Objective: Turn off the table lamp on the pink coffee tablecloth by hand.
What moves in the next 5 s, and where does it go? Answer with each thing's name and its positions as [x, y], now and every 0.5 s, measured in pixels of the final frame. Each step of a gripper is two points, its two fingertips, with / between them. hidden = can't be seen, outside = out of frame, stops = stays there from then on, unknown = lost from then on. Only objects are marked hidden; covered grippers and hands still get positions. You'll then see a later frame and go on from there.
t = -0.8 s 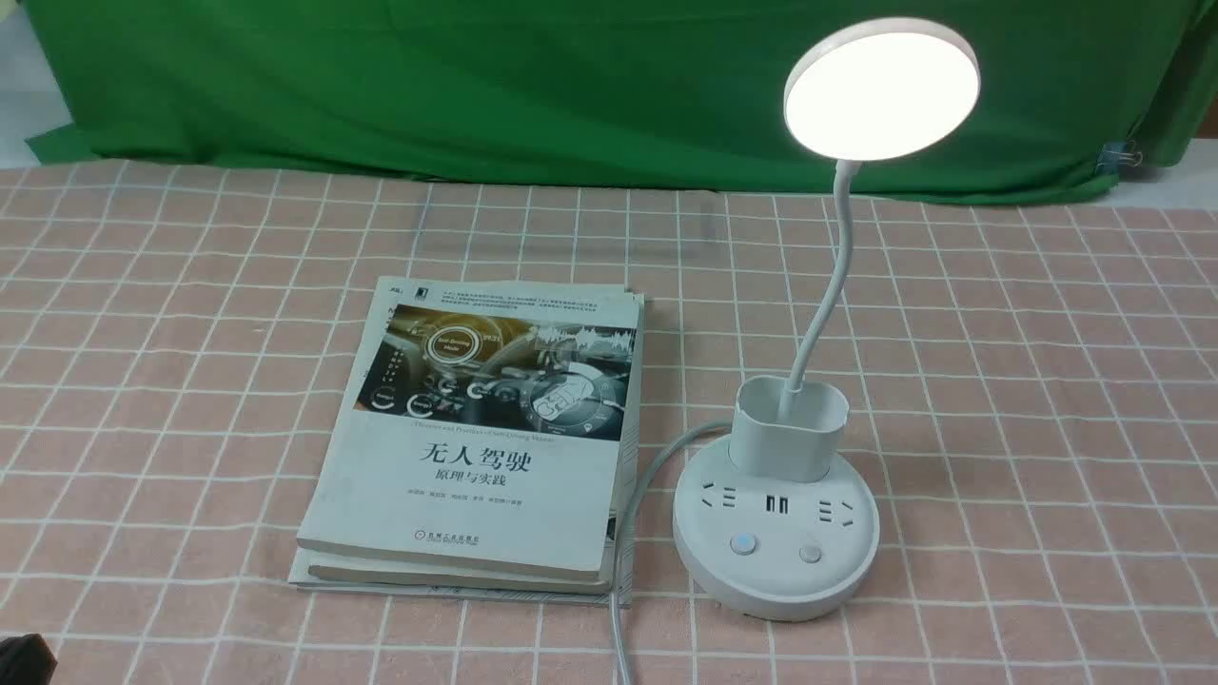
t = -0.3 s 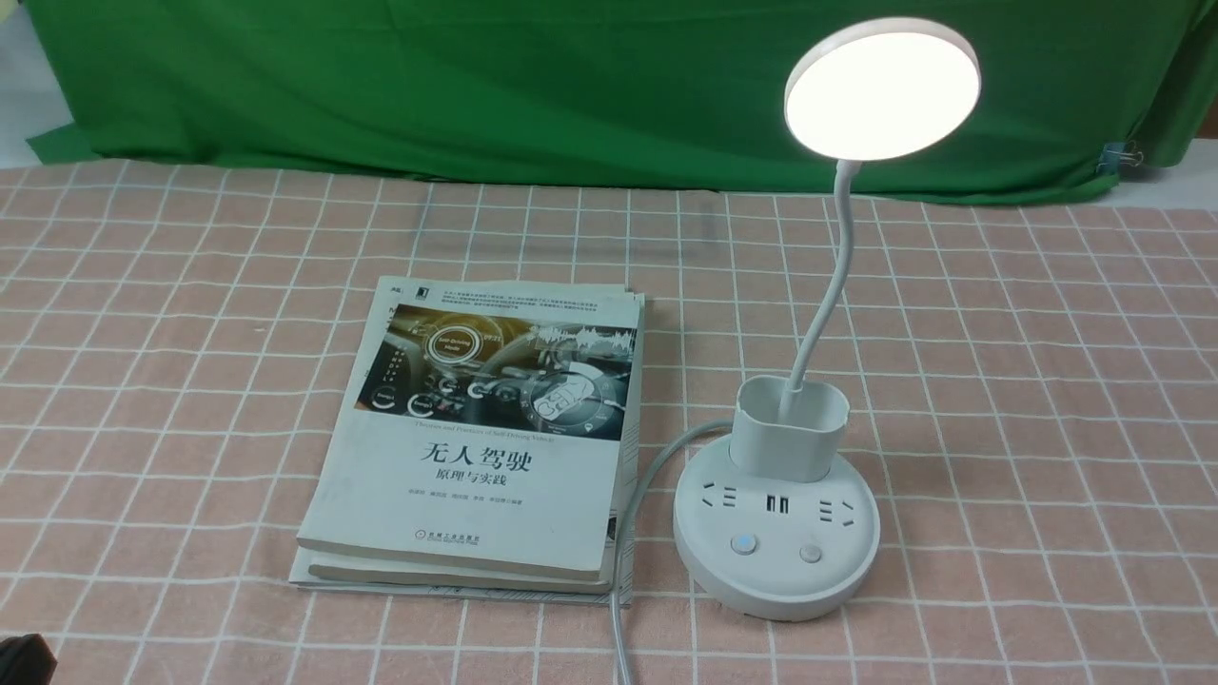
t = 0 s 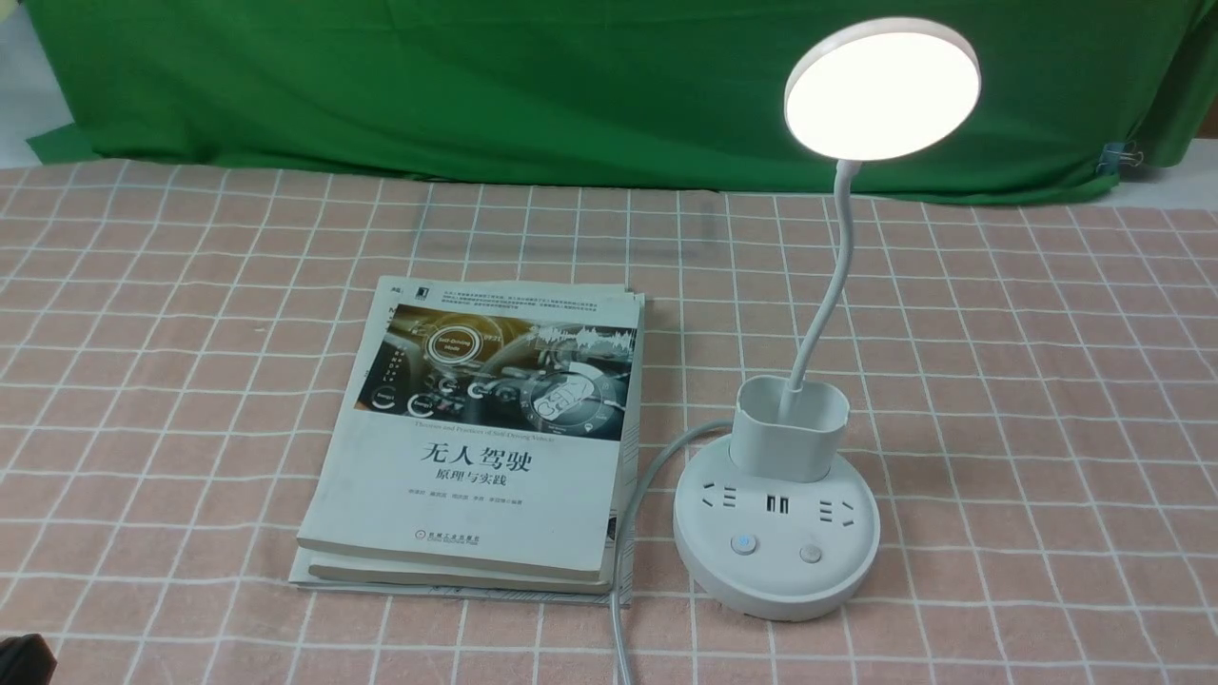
robot's right gripper: outside outside outside [1144, 547]/[1151, 546] [847, 541]/[852, 538] [769, 497]/[774, 495] [774, 514]/[779, 512] [866, 493]/[871, 490] [979, 480]/[986, 477] [1186, 498]/[1193, 496] outside

